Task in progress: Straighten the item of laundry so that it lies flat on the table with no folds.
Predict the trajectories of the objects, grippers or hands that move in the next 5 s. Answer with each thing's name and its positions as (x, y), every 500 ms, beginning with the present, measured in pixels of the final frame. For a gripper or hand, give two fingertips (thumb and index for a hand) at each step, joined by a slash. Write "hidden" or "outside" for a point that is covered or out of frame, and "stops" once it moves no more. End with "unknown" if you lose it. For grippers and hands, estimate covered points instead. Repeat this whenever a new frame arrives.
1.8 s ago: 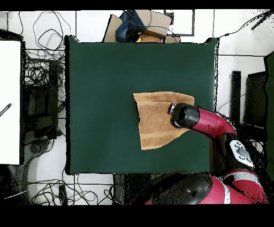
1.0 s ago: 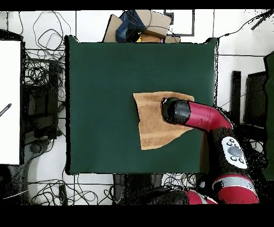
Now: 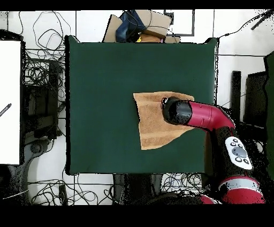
human hand: outside outside outside outside outside (243, 59)/(241, 65) (273, 85)/(271, 91) outside outside outside outside
gripper: (169, 102)/(177, 103) (167, 106)/(175, 107) (161, 105)/(169, 104) (159, 100)/(167, 99) (166, 101)/(174, 99) (169, 105)/(177, 102) (167, 103)/(174, 101) (166, 103)/(173, 100) (166, 103)/(173, 100) (166, 102)/(172, 100) (168, 100)/(168, 100)

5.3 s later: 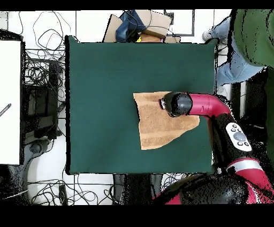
gripper: (167, 100)/(167, 100) (166, 100)/(166, 100) (164, 100)/(172, 97) (166, 101)/(173, 98) (166, 101)/(173, 98) (164, 101)/(171, 98) (164, 101)/(171, 97) (163, 101)/(171, 98) (163, 102)/(171, 99) (166, 106)/(173, 103) (169, 111)/(176, 109)

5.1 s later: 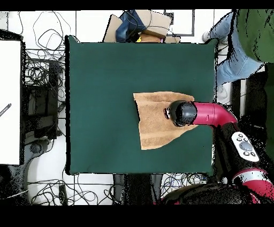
gripper: (169, 111)/(176, 109) (170, 112)/(178, 109) (171, 112)/(178, 110) (172, 114)/(179, 111) (175, 114)/(182, 112) (177, 114)/(184, 112) (178, 111)/(186, 109) (178, 110)/(185, 108) (178, 111)/(185, 109) (180, 113)/(187, 111) (179, 113)/(186, 111)

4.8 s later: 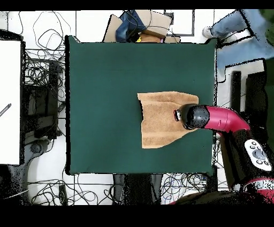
gripper: (179, 113)/(187, 111) (181, 113)/(185, 112) (183, 111)/(183, 111) (179, 110)/(179, 110) (181, 111)/(181, 111) (178, 113)/(186, 111) (178, 111)/(185, 109) (180, 109)/(188, 107) (183, 105)/(192, 104) (184, 102)/(193, 101) (184, 101)/(192, 99)

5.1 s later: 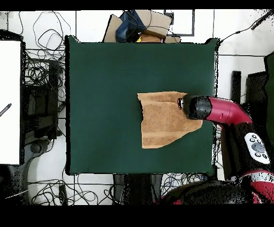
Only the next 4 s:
gripper: (183, 101)/(191, 99) (181, 101)/(189, 100) (179, 101)/(187, 100) (180, 101)/(187, 99) (184, 100)/(192, 98) (191, 96)/(199, 95) (188, 97)/(197, 96) (187, 98)/(195, 97) (189, 100)/(197, 99)

